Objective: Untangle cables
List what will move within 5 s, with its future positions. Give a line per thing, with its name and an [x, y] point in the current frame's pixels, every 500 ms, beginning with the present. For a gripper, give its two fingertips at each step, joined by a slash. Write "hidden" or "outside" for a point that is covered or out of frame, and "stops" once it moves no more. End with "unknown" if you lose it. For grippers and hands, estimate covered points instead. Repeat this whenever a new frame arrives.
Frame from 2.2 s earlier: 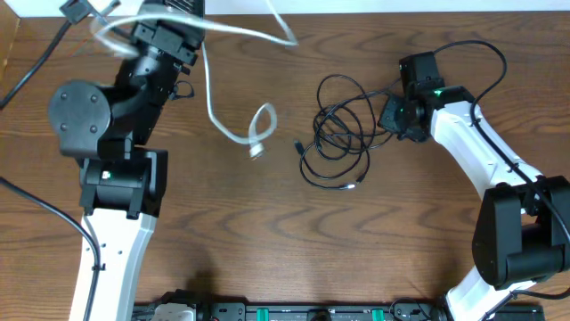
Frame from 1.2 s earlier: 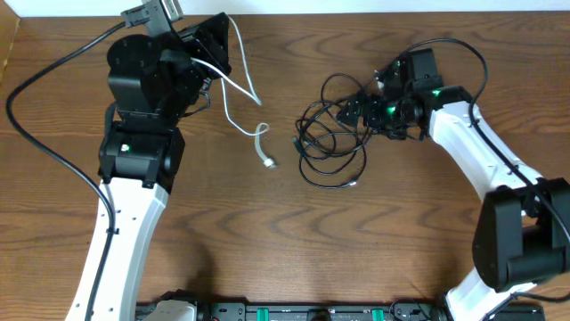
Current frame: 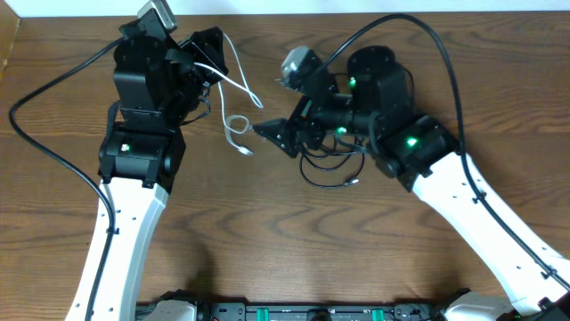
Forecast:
white cable: [232, 93] [231, 97] [241, 113] [268, 120] [299, 111] [309, 106] [298, 95] [308, 117] [317, 139] [323, 154] [323, 154]
robot's left gripper: [218, 32]/[219, 31] [221, 40]/[222, 39] [225, 84]/[226, 84] [283, 123]/[285, 124] [314, 136]/[316, 137] [301, 112]/[302, 113] [294, 121]/[295, 122] [304, 130]/[305, 130] [311, 158]/[312, 159] [315, 167]/[315, 168] [314, 166]/[314, 167]
robot's right gripper: [254, 127]/[279, 86] [251, 94]/[254, 88] [252, 73]/[252, 73] [255, 59]/[255, 59] [329, 24]/[329, 24] [350, 38]/[350, 38] [333, 1]/[333, 1] outside [321, 52]/[355, 33] [326, 94]/[345, 62] [327, 108]/[340, 84]

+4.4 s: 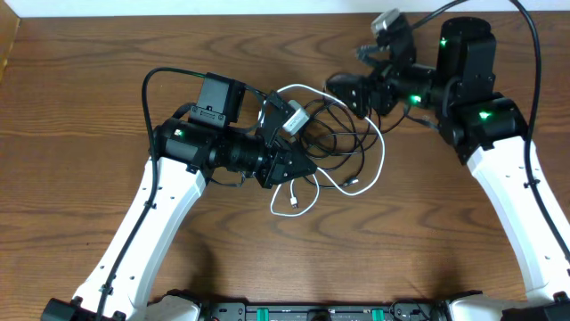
white cable: [323, 154] [323, 154] [322, 154] [318, 145] [316, 132] [314, 148] [317, 150] [317, 147] [315, 135] [313, 125] [328, 140]
robot's left gripper: [315, 167]/[316, 168] [314, 166]/[314, 167] [314, 166]/[314, 167] [312, 165]/[313, 166] [311, 162]/[312, 163] [309, 158]/[310, 159] [314, 161]/[315, 162] [315, 162]/[316, 163] [315, 161]/[316, 162] [316, 157]/[317, 158] [329, 160]/[330, 161]
robot's right gripper: [328, 87]/[352, 59] [326, 105]/[340, 78] [318, 110]/[325, 97] [312, 72]/[312, 72] [323, 30]/[323, 30] [353, 14]/[356, 10] [325, 82]/[339, 61] [312, 100]/[321, 86] [308, 60]/[308, 60] [309, 33]/[309, 33] [312, 24]/[312, 24]

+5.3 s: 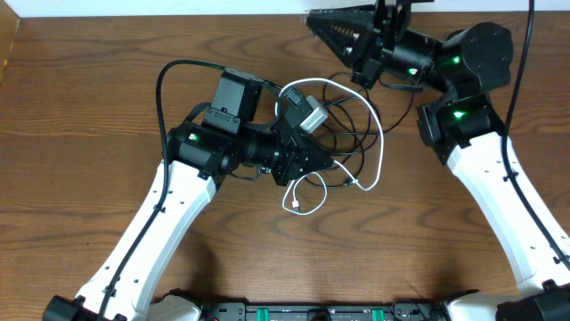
white cable: [330, 146] [327, 153] [324, 158] [323, 160] [319, 158] [317, 150] [320, 139] [321, 144] [309, 131] [281, 42] [218, 61]
robot's left gripper: [332, 160]/[333, 161] [327, 163]/[328, 164] [318, 176]/[319, 177] [317, 177]/[317, 178] [317, 177]/[317, 178] [318, 174]/[319, 175] [320, 170]/[320, 171] [317, 143]/[318, 144] [291, 90]/[293, 91] [244, 3]/[245, 3] outside
robot's right gripper: [312, 21]/[312, 21] [325, 58]/[340, 44] [320, 85]/[332, 67] [309, 108]/[313, 95] [302, 94]/[302, 94] [298, 80]/[298, 80] [314, 49]/[314, 49] [369, 15]/[369, 15] [364, 54]/[383, 57] [363, 67]/[385, 68] [366, 79]/[394, 82]

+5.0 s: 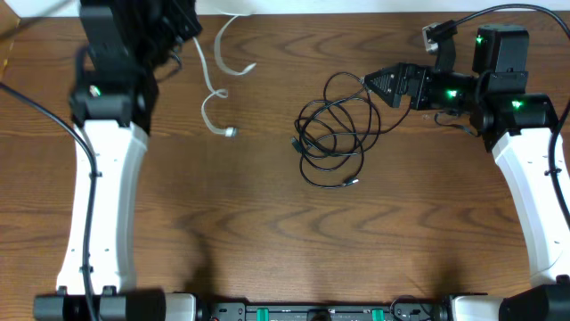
white cable: [218, 61] [200, 36] [214, 27] [163, 46] [133, 58] [134, 58] [136, 58] [137, 59] [137, 59] [139, 50] [115, 50]
robot's left gripper: outside outside outside outside [7, 25]/[52, 11] [79, 82]/[113, 63] [134, 83]/[162, 59] [99, 96]/[124, 68] [110, 104]/[128, 85] [104, 66]/[105, 65] [31, 17]/outside
robot's right gripper: [366, 79]/[394, 82] [359, 84]/[388, 86] [355, 88]/[384, 87] [355, 101]/[384, 102] [355, 103]/[384, 105] [353, 104]/[382, 106] [353, 107]/[382, 107] [353, 110]/[382, 110] stops

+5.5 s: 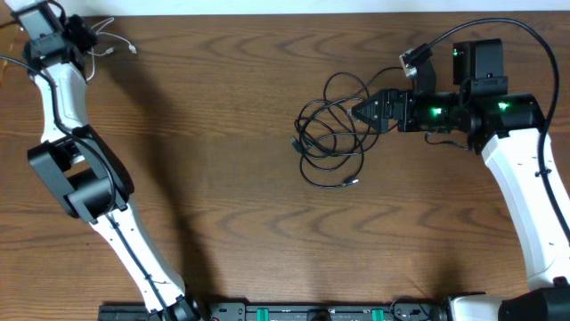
black cable with silver plug: [349, 130] [349, 130] [349, 130] [349, 130] [349, 130] [349, 130] [350, 131] [350, 131] [351, 128] [374, 103] [383, 91]
black cable: [333, 132] [333, 132] [333, 132] [333, 132] [333, 132] [333, 132] [334, 132] [334, 133] [336, 130] [362, 104] [371, 91]
robot's left gripper: [45, 55]/[79, 32] [118, 82]/[147, 60] [215, 81]/[251, 70] [270, 68]/[312, 75] [342, 54]/[377, 73] [368, 79]/[381, 88] [371, 85]/[374, 87] [367, 80]/[381, 89] [373, 89]/[374, 90] [399, 22]/[400, 23] [375, 11]/[377, 12]
robot's right gripper: [353, 110]/[382, 112] [358, 108]/[390, 111] [434, 89]/[471, 107] [432, 97]/[470, 114] [430, 105]/[468, 123] [429, 107]/[467, 125] [427, 107]/[464, 125] [427, 106]/[464, 123] [427, 105]/[464, 123] [418, 104]/[453, 119] [392, 100]/[402, 98]

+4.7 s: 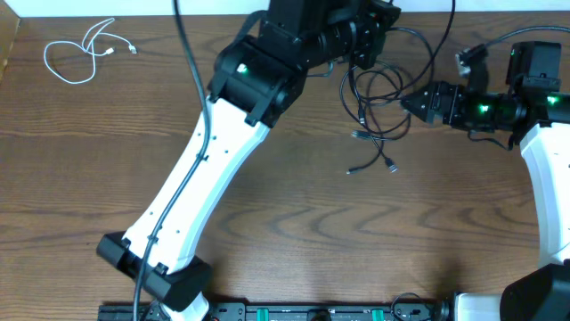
black cable with silver plug: [389, 87] [379, 94] [369, 100] [359, 107] [352, 114] [355, 123] [348, 128] [332, 135] [339, 138] [354, 147] [354, 149]
black cable: [378, 87] [367, 93] [356, 98] [346, 103] [324, 97] [295, 95] [268, 100] [253, 98] [280, 101] [299, 114] [299, 116]
robot's left gripper: [394, 9]/[396, 10] [364, 8]/[366, 8] [332, 4]/[334, 5] [341, 14]/[343, 14] [250, 28]/[252, 27] [196, 39]/[198, 39] outside outside outside [353, 6]/[355, 6] [353, 21]/[355, 20]
robot's right gripper: [400, 100]/[427, 108] [396, 99]/[396, 94] [376, 102]/[377, 91] [350, 93]/[351, 93] [400, 97]/[400, 97] [492, 61]/[492, 61] [511, 86]/[514, 88] [453, 74]/[488, 87] [363, 78]/[395, 60] [314, 68]/[336, 52] [312, 58]/[312, 58]

